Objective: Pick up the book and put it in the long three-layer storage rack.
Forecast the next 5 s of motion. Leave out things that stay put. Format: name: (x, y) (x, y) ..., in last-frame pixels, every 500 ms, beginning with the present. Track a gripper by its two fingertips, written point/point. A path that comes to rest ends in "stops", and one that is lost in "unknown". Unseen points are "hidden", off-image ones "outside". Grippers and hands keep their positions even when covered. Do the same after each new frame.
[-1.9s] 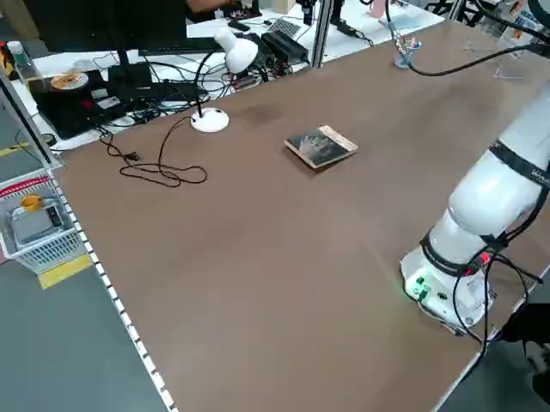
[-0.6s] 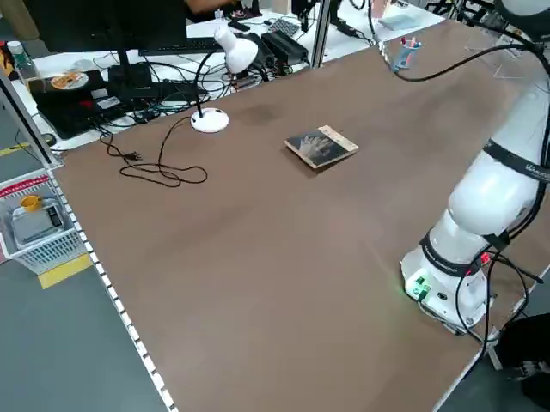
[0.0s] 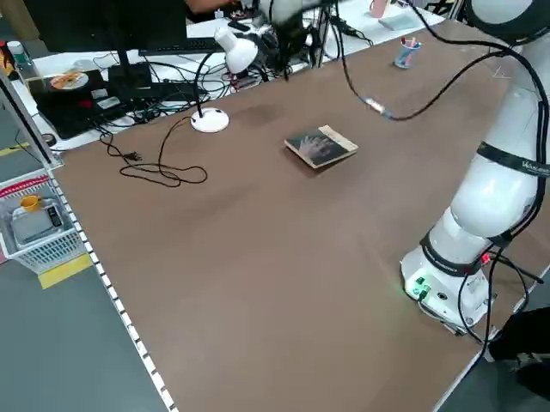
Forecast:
black robot gripper: (286, 81)/(310, 65) (285, 106)/(311, 88) (285, 119)/(310, 100) (285, 132)/(308, 113) (285, 144)/(306, 125) (286, 150)/(305, 133) (288, 152)/(304, 136) (289, 152)/(305, 136) (293, 152)/(307, 136) (296, 152)/(309, 136) (297, 153)/(310, 136)

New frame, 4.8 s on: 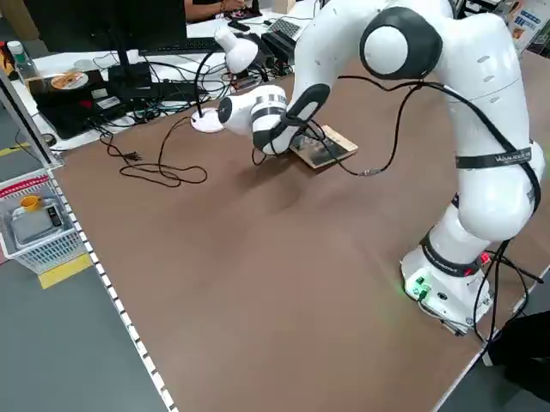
black robot gripper: (297, 153)/(310, 136) (297, 153)/(310, 136) (297, 153)/(310, 136) (298, 153)/(310, 136) (298, 153)/(311, 137) (298, 154)/(311, 137) (299, 154)/(312, 138) (300, 154)/(312, 139) (303, 153)/(312, 141) (305, 151)/(311, 143) (308, 147)/(310, 141)

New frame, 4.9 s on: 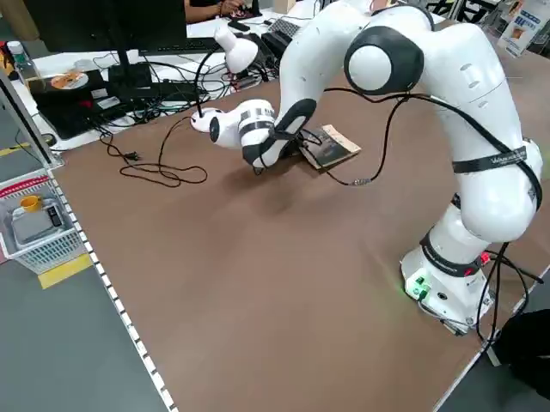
dark-covered book: (325, 147) (328, 134) (332, 119) (339, 94) hidden hidden hidden hidden hidden hidden hidden
black robot gripper: (308, 149)/(310, 144) (309, 136)/(311, 130) (311, 119)/(313, 114) (318, 93)/(320, 88) (334, 76)/(336, 71) (350, 59)/(352, 54) (366, 42)/(368, 38) (385, 37)/(386, 33) (403, 32)/(405, 28) (420, 30)/(422, 26) (435, 32)/(437, 28)

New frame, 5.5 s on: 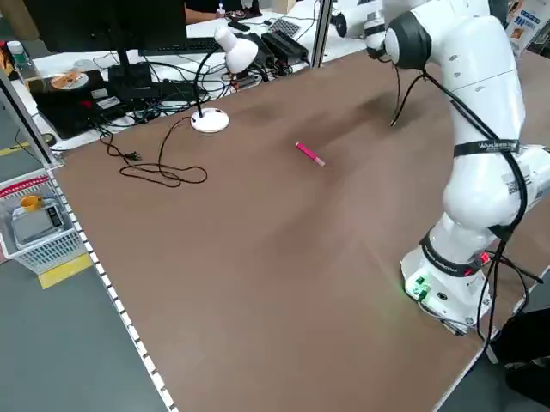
black robot gripper: (450, 33)/(452, 30) (460, 36)/(462, 33) (468, 38)/(470, 34) (474, 39)/(476, 35) (479, 39)/(481, 36) (479, 39)/(481, 36) (480, 40)/(483, 36) stops

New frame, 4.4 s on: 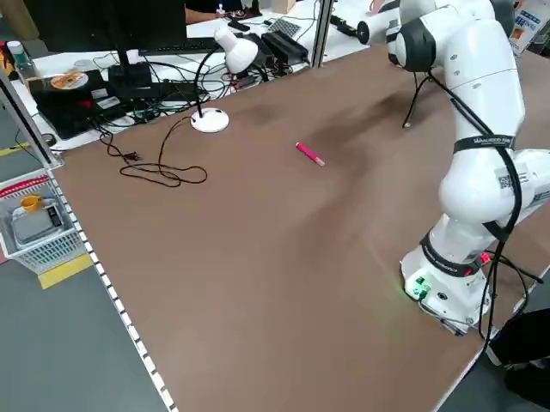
black robot gripper: (483, 41)/(486, 38) (483, 41)/(486, 38) (483, 41)/(486, 38) (480, 43)/(488, 36) (477, 45)/(491, 34) (470, 45)/(487, 32) (459, 43)/(477, 31) (449, 42)/(468, 29) (424, 37)/(446, 26) (394, 31)/(422, 22) (365, 26)/(397, 19)

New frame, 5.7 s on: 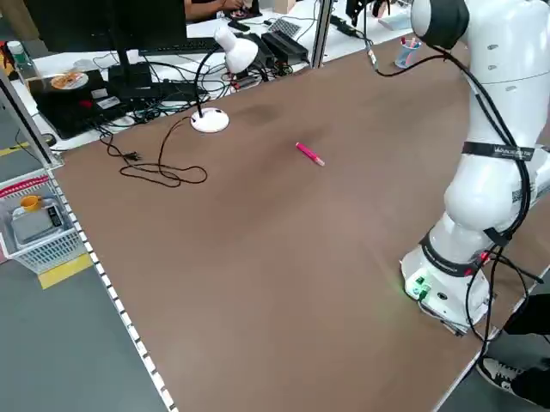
black robot gripper: (354, 26)/(384, 17) (343, 34)/(372, 25) (333, 42)/(360, 34) (323, 48)/(349, 40) (320, 46)/(346, 40) (316, 44)/(343, 39) (304, 39)/(332, 34) (295, 36)/(324, 30) stops

